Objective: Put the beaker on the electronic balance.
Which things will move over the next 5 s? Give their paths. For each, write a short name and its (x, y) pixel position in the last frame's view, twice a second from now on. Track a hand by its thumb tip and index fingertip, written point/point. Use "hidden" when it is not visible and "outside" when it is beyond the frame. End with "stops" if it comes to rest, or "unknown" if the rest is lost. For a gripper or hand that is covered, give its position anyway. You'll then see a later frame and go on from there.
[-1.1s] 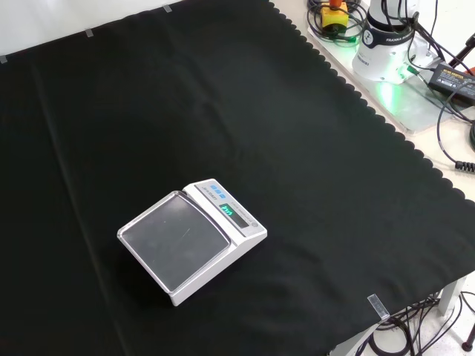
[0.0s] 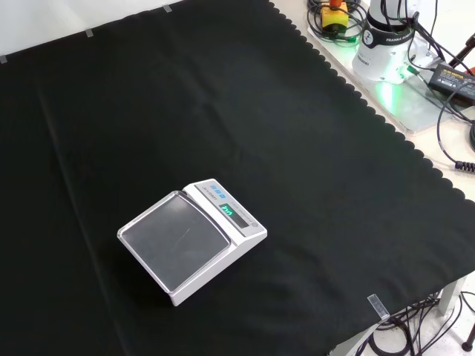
clear glass beaker: hidden (104, 1) (107, 63) (120, 97) (133, 131) (145, 165) (149, 183) (152, 202) (158, 210) (161, 214) (160, 217)
five-fingered robot hand: outside (113, 26)/(92, 6) (125, 88)/(92, 74) (140, 120)/(105, 110) (155, 153)/(118, 145) (171, 186)/(131, 180) (172, 204)/(135, 198) (174, 223)/(139, 217) (180, 231)/(145, 224) (183, 234)/(149, 228) (183, 239)/(148, 231)

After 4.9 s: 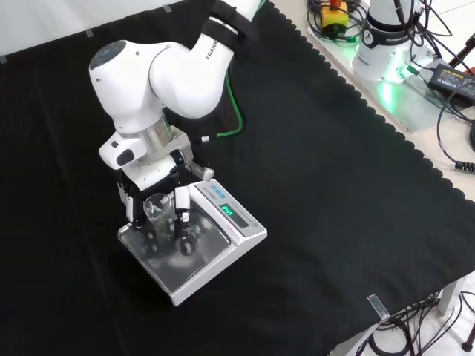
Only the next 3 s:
clear glass beaker: (160, 217) (160, 221) (160, 224) stops
five-fingered robot hand: (183, 237)/(148, 231) (183, 243)/(148, 234) (184, 247)/(141, 234) (171, 235)/(109, 228) (160, 182)/(95, 187) (150, 118)/(87, 137) (143, 79)/(82, 108)

